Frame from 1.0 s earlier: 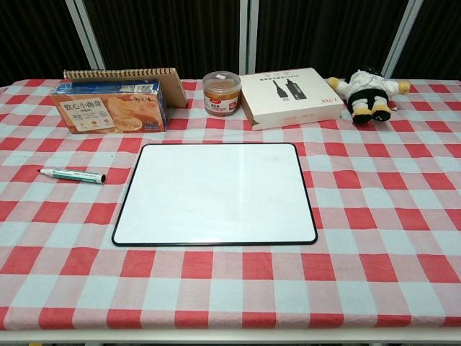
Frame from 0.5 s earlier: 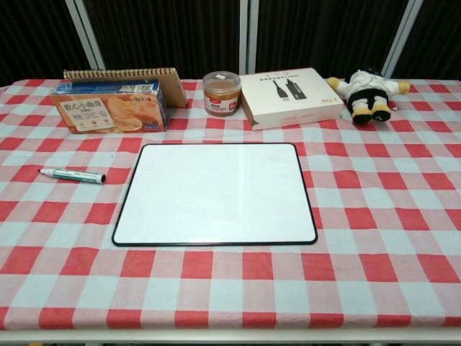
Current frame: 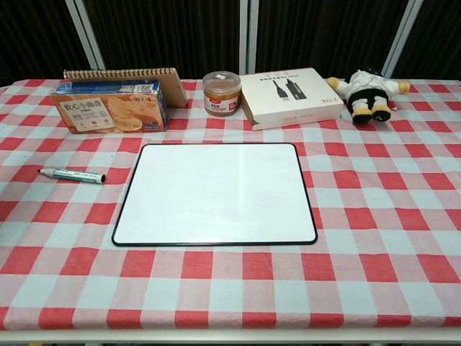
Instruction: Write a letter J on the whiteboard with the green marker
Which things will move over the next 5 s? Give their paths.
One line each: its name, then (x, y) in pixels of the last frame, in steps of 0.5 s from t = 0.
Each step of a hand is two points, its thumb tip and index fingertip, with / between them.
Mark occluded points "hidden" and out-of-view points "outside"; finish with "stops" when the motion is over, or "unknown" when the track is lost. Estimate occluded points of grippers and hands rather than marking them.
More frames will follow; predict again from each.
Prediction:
green and white marker: (73, 175) (73, 175) (73, 175) (73, 175) (72, 176) (84, 167) (140, 156) (179, 159) (187, 165) (212, 164) (216, 159)
five-fingered robot hand: outside (78, 174)/(86, 150) (79, 178)/(82, 157) (80, 181)/(77, 166) (81, 182)/(74, 170) (94, 171)/(85, 161) (146, 157)/(137, 150) (184, 160)/(176, 154) (193, 167)/(185, 160) (219, 165)/(210, 159) (223, 160)/(213, 154)

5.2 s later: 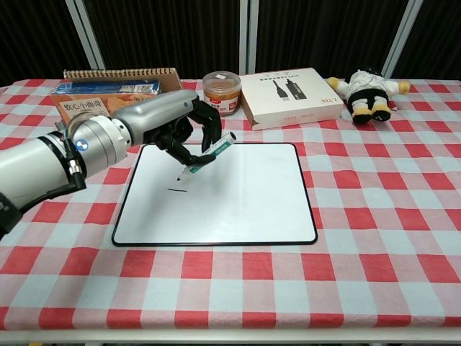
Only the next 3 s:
green and white marker: (207, 156) (210, 167) (204, 182) (194, 167) (171, 147) (115, 141) (116, 147)
five-fingered robot hand: (215, 157)/(205, 151) (217, 167)/(207, 161) (212, 183)/(202, 177) (201, 168)/(191, 161) (178, 149)/(169, 141) (112, 140)/(107, 124) (68, 117)/(79, 78)

